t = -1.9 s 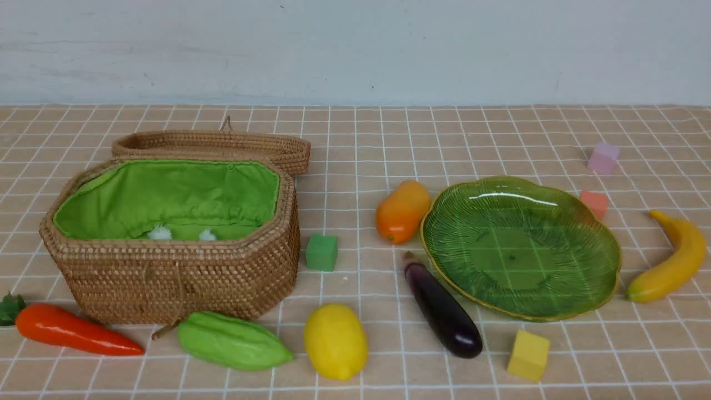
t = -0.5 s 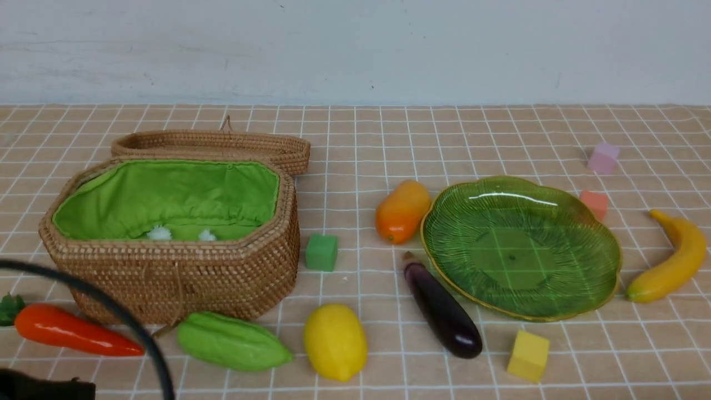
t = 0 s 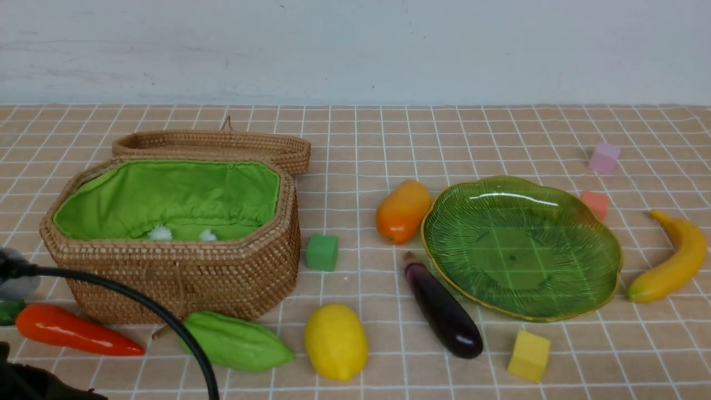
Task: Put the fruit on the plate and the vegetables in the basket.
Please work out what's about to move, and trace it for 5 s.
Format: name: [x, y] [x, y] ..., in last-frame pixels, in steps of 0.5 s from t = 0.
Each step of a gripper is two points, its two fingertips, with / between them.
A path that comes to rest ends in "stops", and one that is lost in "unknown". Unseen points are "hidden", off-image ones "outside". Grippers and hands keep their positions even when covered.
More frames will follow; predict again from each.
orange carrot: [69, 328] [69, 328] [70, 328] [72, 330] [74, 333] [78, 344] [85, 352] [96, 347] [128, 203] [165, 174] [178, 226]
robot's left gripper: outside [72, 374]/[72, 374] [2, 324]/[12, 352] [38, 298]/[38, 355] [47, 308]/[42, 361] [25, 335]/[23, 376] [58, 346]/[58, 393] [65, 348]/[63, 385] [72, 154]/[86, 198] [151, 160]/[158, 201] [160, 172]/[185, 217]

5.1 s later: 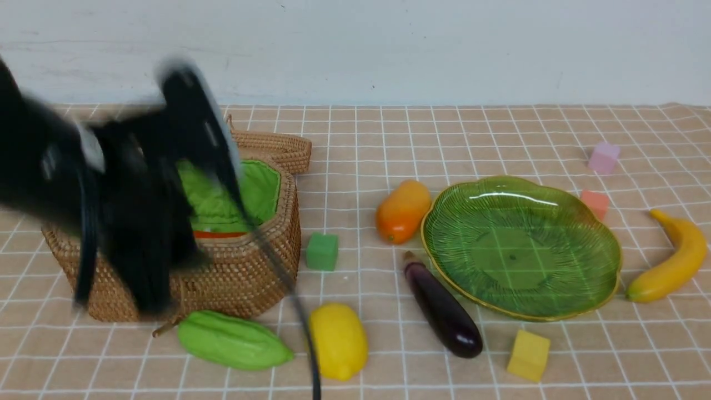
green gourd: [233, 341] [233, 341] [226, 349] [200, 366] [171, 283] [142, 201] [140, 213] [138, 224] stops
robot's left gripper: [187, 226]/[200, 264] [263, 322]/[263, 387] [260, 330]/[247, 383] [240, 352]/[234, 390] [214, 296]/[215, 340] [162, 135]/[171, 180] [171, 133]/[183, 168] [159, 113]/[185, 166] [203, 167]/[203, 167] [77, 338]/[77, 338] [57, 333]/[57, 333]
robot's right gripper: outside outside outside outside outside outside outside outside [630, 321]/[644, 312] [368, 336]/[379, 329] [306, 359]/[359, 333]

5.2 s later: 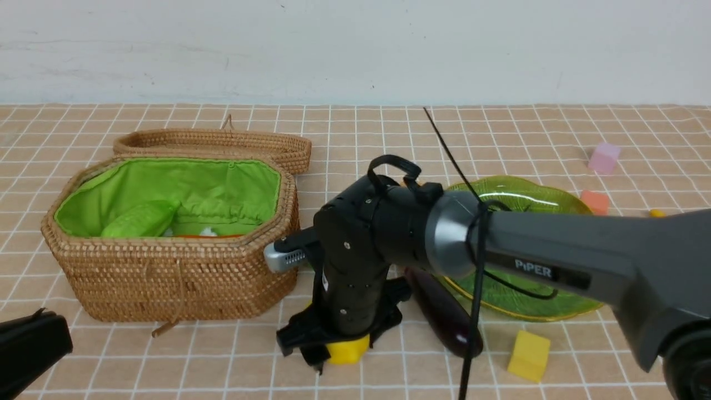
yellow lemon: [339, 332] [453, 267] [512, 237] [508, 241] stops
purple eggplant: [443, 308] [443, 308] [443, 308] [443, 308] [408, 276] [365, 236] [321, 196] [178, 209] [187, 217] stops
robot's left gripper: [59, 329]/[59, 329] [63, 297]/[63, 297] [78, 316]/[78, 316] [79, 318]/[79, 318] [79, 318]/[79, 318] [80, 326]/[80, 326] [56, 321]/[56, 321] [48, 317]/[49, 318] [49, 315]/[51, 316] [56, 324]/[59, 326] [57, 325]/[60, 327]
robot's right gripper: [316, 362]/[361, 339] [444, 234]/[495, 219] [485, 245]/[539, 242] [469, 284]/[511, 275] [422, 333]/[470, 319] [419, 344]/[458, 332] [319, 249]/[354, 235] [179, 216]/[217, 179] [370, 129]/[406, 118] [378, 183]/[423, 191] [376, 204]/[418, 210]

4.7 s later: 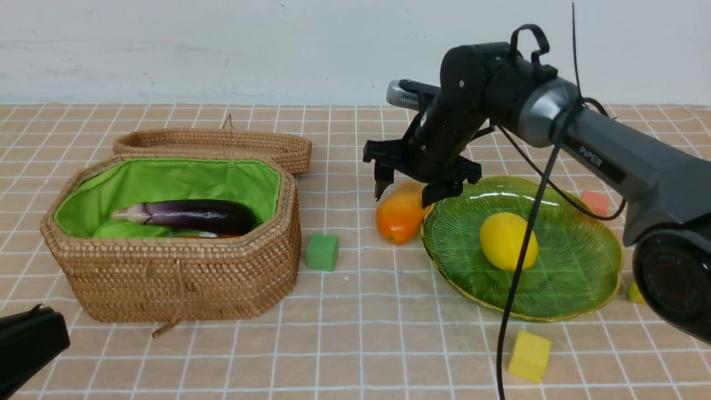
orange mango: [403, 212] [387, 205] [390, 177] [455, 82] [606, 193] [581, 234] [557, 238] [555, 238] [558, 239] [559, 241] [565, 245]
yellow banana: [675, 259] hidden hidden [675, 259] [675, 259] [675, 259] [680, 262] [681, 210] [568, 189] [542, 187] [524, 203]
robot's left gripper: [56, 325]/[59, 327] [56, 325]/[60, 327] [56, 325]/[60, 327] [60, 305]/[61, 306] [76, 314]/[78, 315] [79, 321]/[81, 322] [81, 329]/[82, 331] [81, 333]/[83, 334] stops
robot's right gripper: [378, 193]/[422, 200] [366, 203]/[408, 208] [355, 213]/[391, 218] [419, 112]/[467, 108] [570, 232]/[622, 238] [563, 237]/[624, 246] [662, 248]/outside [682, 244]/outside [530, 205]/[548, 191] [537, 195]/[551, 175] [531, 202]/[557, 166]

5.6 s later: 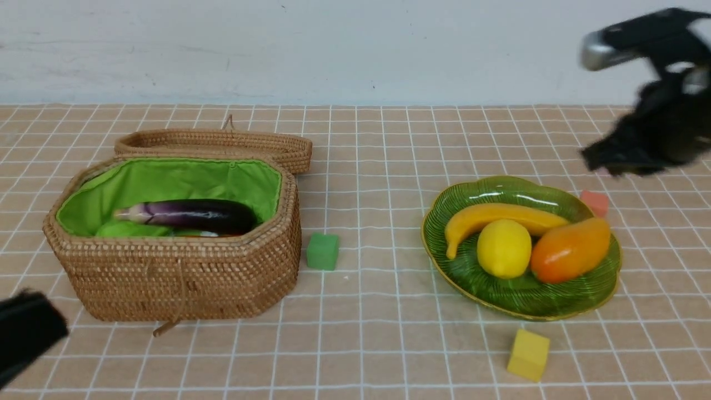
robot's left gripper: [58, 314]/[61, 317] [103, 396]/outside outside outside outside outside [53, 392]/[58, 394] outside stops
robot's right gripper: [602, 164]/[609, 162] outside outside outside outside stops

